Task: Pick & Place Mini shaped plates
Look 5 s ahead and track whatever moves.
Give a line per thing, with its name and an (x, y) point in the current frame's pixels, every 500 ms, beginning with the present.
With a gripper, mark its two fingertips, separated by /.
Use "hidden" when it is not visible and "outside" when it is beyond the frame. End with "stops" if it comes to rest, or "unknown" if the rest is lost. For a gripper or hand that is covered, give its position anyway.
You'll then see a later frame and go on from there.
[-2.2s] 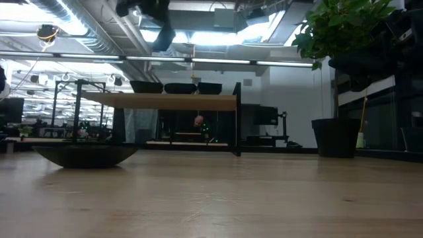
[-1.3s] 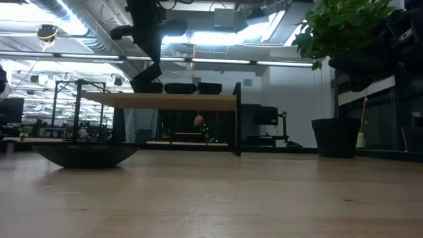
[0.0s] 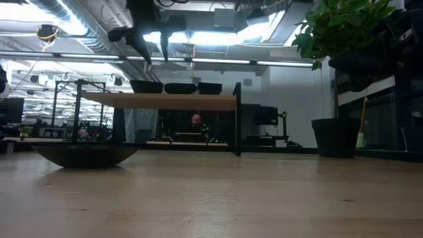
black oval mini plate: (86, 156) (86, 156) (86, 156) (86, 156) (86, 156) (86, 156) (86, 156) (85, 156) (87, 155) (103, 144) (139, 111)
robot's left gripper: (152, 64)/(166, 62) (151, 69)/(172, 62) (138, 67)/(166, 63) (98, 52)/(137, 58) (59, 49)/(109, 53) (102, 107)/(133, 100) (107, 141)/(132, 142) (103, 155)/(119, 159) (113, 158)/(119, 160) (130, 144)/(130, 144) (166, 96)/(166, 96)

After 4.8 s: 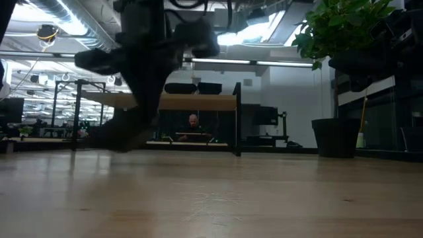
black oval mini plate: (119, 130) (170, 82) (180, 68) (190, 54) (197, 45) (205, 36) (199, 42) (193, 48) (186, 61) (183, 74) (181, 81)
robot's left gripper: (150, 117)/(150, 117) (188, 65)/(188, 65) (197, 37)/(197, 37) (198, 37)/(198, 37) (204, 24)/(204, 24) (209, 18)/(209, 18) (202, 27)/(202, 27) (196, 33)/(196, 33) (184, 48)/(184, 48) (186, 66)/(186, 66) (186, 68)/(187, 66)

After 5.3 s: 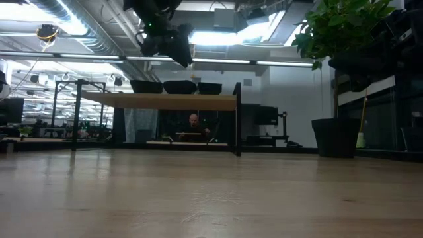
robot's left gripper: (187, 67)/(191, 64) (193, 57)/(200, 51) (194, 48)/(203, 40) (189, 33)/(201, 24) (140, 50)/(161, 47) outside/(30, 39) outside outside outside outside outside

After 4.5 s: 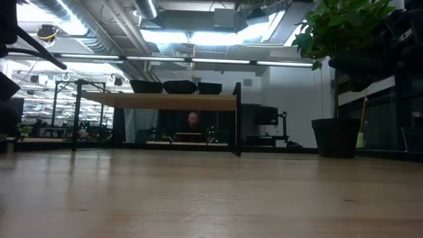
black square mini plate: hidden hidden hidden hidden (59, 112) (115, 92) (145, 73) (159, 54) (184, 35) (215, 34) (222, 56)
robot's left gripper: outside outside outside (10, 131)/(10, 131) (89, 110)/(89, 110) (141, 88)/(141, 88) (161, 66)/(161, 66) (170, 46)/(170, 46) (192, 23)/(192, 23) (220, 24)/(220, 24) (230, 49)/(230, 48)

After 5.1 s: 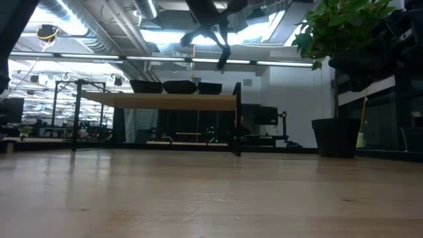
black square mini plate: (223, 59) (208, 69) (205, 77) (209, 77) (212, 78) (215, 81) stops
robot's left gripper: (228, 52)/(229, 52) (214, 61)/(214, 60) (213, 70)/(214, 70) (215, 72)/(215, 72) (213, 72)/(219, 70) (212, 73)/(226, 67) (214, 74)/(229, 64) (214, 67)/(232, 58) (213, 60)/(231, 54) (215, 60)/(229, 61) (212, 73)/(225, 77)

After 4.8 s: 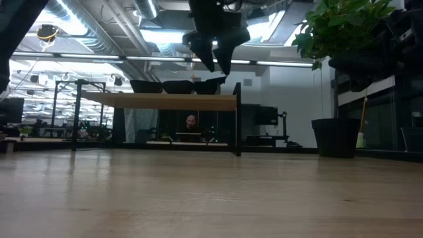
robot's left gripper: (213, 71)/(226, 74) (211, 75)/(223, 78) (215, 76)/(219, 77) (217, 72)/(221, 73) (225, 61)/(228, 61) (242, 56)/(244, 54) (223, 62)/(224, 63) (216, 71)/(217, 73) (213, 73)/(216, 78) (212, 76)/(215, 79) (213, 81)/(216, 84)

